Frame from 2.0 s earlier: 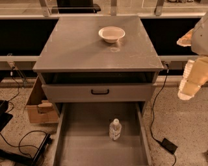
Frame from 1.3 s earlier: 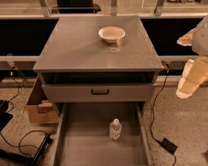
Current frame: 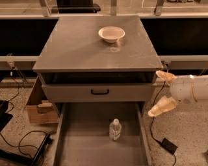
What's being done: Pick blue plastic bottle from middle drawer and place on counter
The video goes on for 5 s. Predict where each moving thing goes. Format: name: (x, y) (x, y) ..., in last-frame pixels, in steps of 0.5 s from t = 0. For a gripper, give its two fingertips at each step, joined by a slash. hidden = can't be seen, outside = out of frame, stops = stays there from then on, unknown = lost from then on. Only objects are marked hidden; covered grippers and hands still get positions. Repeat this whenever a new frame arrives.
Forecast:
clear plastic water bottle: (115, 130) (115, 130) (115, 130) (115, 130) (115, 130) (115, 130) (115, 130) (113, 130) (111, 132) (112, 131) (122, 117)
robot gripper: (157, 72)/(150, 114) (155, 72)/(150, 115) (149, 81)/(143, 123) (136, 97)/(130, 136) (127, 106)/(121, 142) (120, 110)/(115, 143) (115, 112)/(111, 144) (109, 118)/(106, 139) (106, 122)/(104, 137) (107, 122)/(105, 135) (116, 108)/(116, 122)

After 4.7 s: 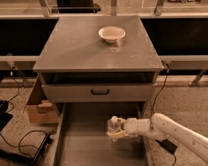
clear plastic water bottle: (114, 129) (127, 111) (125, 78) (108, 45) (75, 30) (51, 36) (44, 41) (45, 43) (47, 43) (50, 40) (53, 40)
robot gripper: (109, 120)/(107, 133) (120, 102)/(120, 116) (118, 68)/(116, 82) (100, 35)/(96, 48) (66, 19)/(62, 33) (42, 26)/(37, 41) (35, 31)/(31, 45) (37, 33)/(34, 46) (39, 34)/(35, 46) (42, 30)/(38, 43) (45, 30)/(41, 43)

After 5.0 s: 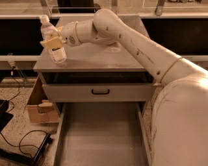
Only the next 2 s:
robot gripper: (45, 30)/(41, 43) (45, 32)/(42, 45) (46, 33)/(43, 46) (45, 33)/(41, 48) (45, 31)/(39, 54)

